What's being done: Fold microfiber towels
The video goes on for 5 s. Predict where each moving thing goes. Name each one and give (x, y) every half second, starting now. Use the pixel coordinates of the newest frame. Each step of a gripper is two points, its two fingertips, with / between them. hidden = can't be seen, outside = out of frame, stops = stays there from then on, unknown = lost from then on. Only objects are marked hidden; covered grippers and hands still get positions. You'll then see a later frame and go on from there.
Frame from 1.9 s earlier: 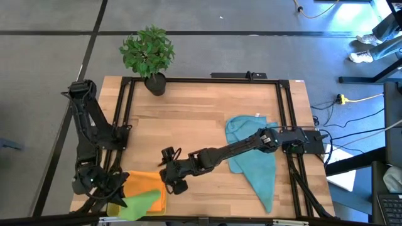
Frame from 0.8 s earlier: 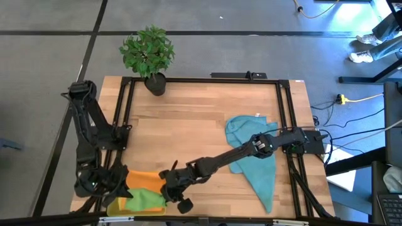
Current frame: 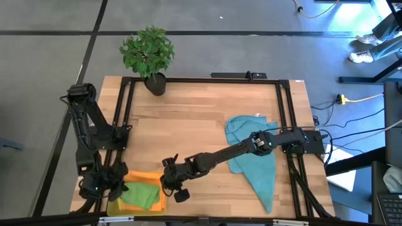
robot's left gripper: (128, 189)/(128, 189) (129, 183)/(130, 187) (130, 179)/(129, 184) (149, 162)/(147, 168) (163, 164)/(161, 168) (165, 157)/(164, 162) (171, 146)/(169, 151) (171, 150)/(170, 153) (172, 148)/(171, 148) stops
robot's right gripper: (164, 187)/(163, 184) (164, 186)/(163, 183) (165, 188)/(164, 185) (166, 176)/(165, 173) (170, 166)/(169, 164) (187, 153)/(187, 152) (205, 144)/(205, 143) (225, 135)/(227, 132) (225, 135)/(228, 129) (224, 133)/(228, 128) (226, 131)/(228, 128)

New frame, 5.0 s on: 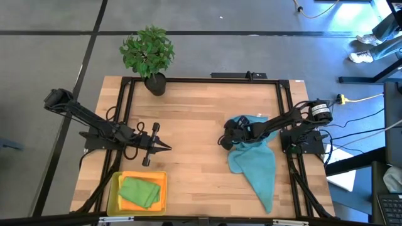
blue towel with white tag: (249, 131) (241, 128) (212, 129) (209, 137) (209, 137) (209, 137) (209, 137) (209, 137) (209, 137) (210, 139) (205, 143)
robot's left gripper: (172, 149)/(172, 149) (172, 147)/(172, 148) (173, 146)/(173, 146) (173, 146)/(173, 146) (173, 146)/(173, 146) (173, 145)/(173, 146) (173, 144)/(173, 145) (173, 144)/(173, 145) (173, 144)/(173, 145) (173, 146)/(173, 146) (180, 141)/(178, 148)
robot's right gripper: (226, 131)/(228, 128) (221, 129)/(221, 128) (206, 136)/(206, 135) (207, 150)/(208, 144) (205, 157)/(204, 150) (198, 162)/(197, 156) (195, 156)/(195, 149) (196, 158)/(196, 152) (197, 158)/(197, 152) (198, 158)/(198, 157) (201, 156)/(201, 155)

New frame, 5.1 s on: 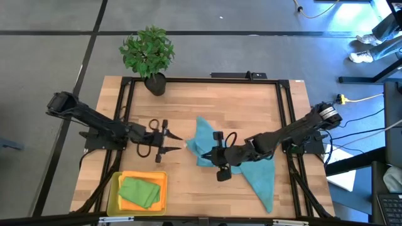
blue towel with white tag: (203, 144) (202, 144) (203, 144) (204, 143) (200, 131) (195, 116) (193, 102) (194, 92) (193, 97) (190, 124) (187, 136)
robot's left gripper: (183, 141)/(181, 149) (191, 147)/(190, 154) (188, 142)/(187, 148) (188, 146)/(188, 148) (189, 138)/(189, 138) (171, 103)/(171, 103) (160, 79)/(160, 79) (164, 74)/(164, 74) (163, 86)/(163, 86) (163, 138)/(163, 138) (156, 165)/(156, 165)
robot's right gripper: (201, 156)/(201, 156) (204, 152)/(204, 152) (205, 151)/(205, 151) (205, 148)/(205, 148) (211, 133)/(211, 133) (214, 109)/(214, 108) (218, 87)/(218, 86) (225, 74)/(225, 73) (223, 92)/(223, 92) (217, 147)/(217, 147) (214, 172)/(214, 172)

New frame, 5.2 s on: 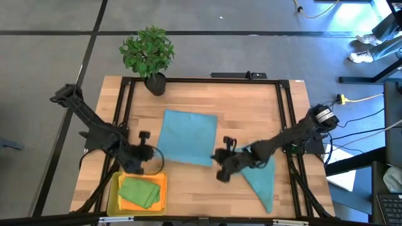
blue towel with white tag: (187, 137) (187, 132) (186, 131) (185, 130) (187, 130) (188, 129) (189, 131) (190, 134) (191, 137) (192, 142) (193, 144)
robot's left gripper: (157, 154)/(157, 154) (162, 127)/(162, 127) (168, 117)/(168, 117) (167, 113)/(168, 116) (172, 119)/(173, 124) (172, 129)/(172, 134) (168, 134)/(168, 139) (166, 131)/(166, 135) (167, 120)/(168, 124) (182, 121)/(182, 126) (183, 157)/(181, 162)
robot's right gripper: (211, 158)/(211, 158) (212, 131)/(212, 131) (214, 125)/(214, 125) (215, 122)/(215, 122) (213, 122)/(216, 118) (207, 128)/(209, 123) (208, 116)/(208, 115) (218, 120)/(218, 120) (218, 143)/(218, 143) (215, 169)/(215, 168) (212, 157)/(212, 157)

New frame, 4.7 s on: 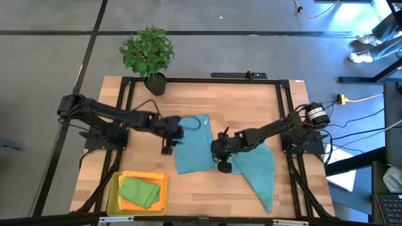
blue towel with white tag: (193, 144) (193, 144) (193, 144) (193, 144) (193, 144) (193, 144) (193, 144) (193, 144) (197, 137) stops
robot's left gripper: (184, 138)/(183, 143) (183, 168)/(180, 174) (184, 168)/(180, 175) (183, 164)/(180, 171) (182, 164)/(179, 171) (186, 163)/(183, 171) (186, 164)/(182, 171) (187, 163)/(184, 171) (187, 161)/(184, 168) (186, 158)/(183, 166) (184, 157)/(182, 165)
robot's right gripper: (213, 158)/(213, 158) (211, 157)/(211, 157) (211, 159)/(211, 157) (211, 159)/(211, 157) (211, 159)/(211, 157) (208, 144)/(208, 142) (205, 124)/(205, 122) (204, 121)/(204, 121) (211, 116)/(211, 116) (213, 116)/(213, 115) (213, 130)/(214, 130)

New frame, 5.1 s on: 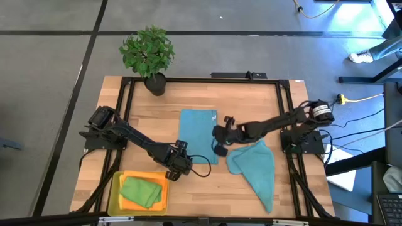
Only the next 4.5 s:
robot's right gripper: (214, 135)/(214, 134) (215, 144)/(215, 143) (214, 146)/(214, 145) (220, 164)/(219, 158) (217, 162)/(215, 153) (215, 158)/(212, 150) (214, 162)/(211, 153) (208, 164)/(205, 156) (209, 160)/(208, 157) (205, 158)/(204, 158)

